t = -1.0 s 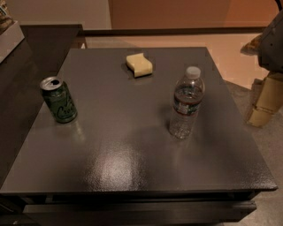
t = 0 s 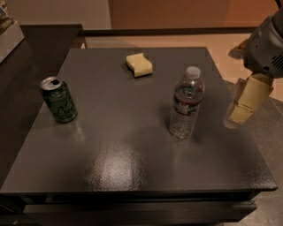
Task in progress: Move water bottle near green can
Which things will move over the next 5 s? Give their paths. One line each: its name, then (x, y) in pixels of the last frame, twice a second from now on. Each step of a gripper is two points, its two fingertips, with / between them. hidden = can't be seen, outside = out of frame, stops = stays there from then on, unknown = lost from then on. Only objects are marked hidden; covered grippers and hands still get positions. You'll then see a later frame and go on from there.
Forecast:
clear plastic water bottle: (186, 105) (186, 105) (185, 105) (184, 104) (183, 104) (167, 96) (142, 87) (120, 85) (104, 87) (96, 89) (90, 92)
robot gripper: (230, 126)/(230, 54) (211, 126)/(214, 61) (198, 122)/(202, 69) (188, 115)/(193, 77) (179, 108)/(183, 86) (162, 99)/(167, 78) (136, 88)/(141, 69) (112, 87)/(118, 68) (96, 89)/(102, 70) (88, 93)/(94, 74) (82, 95)/(88, 77)

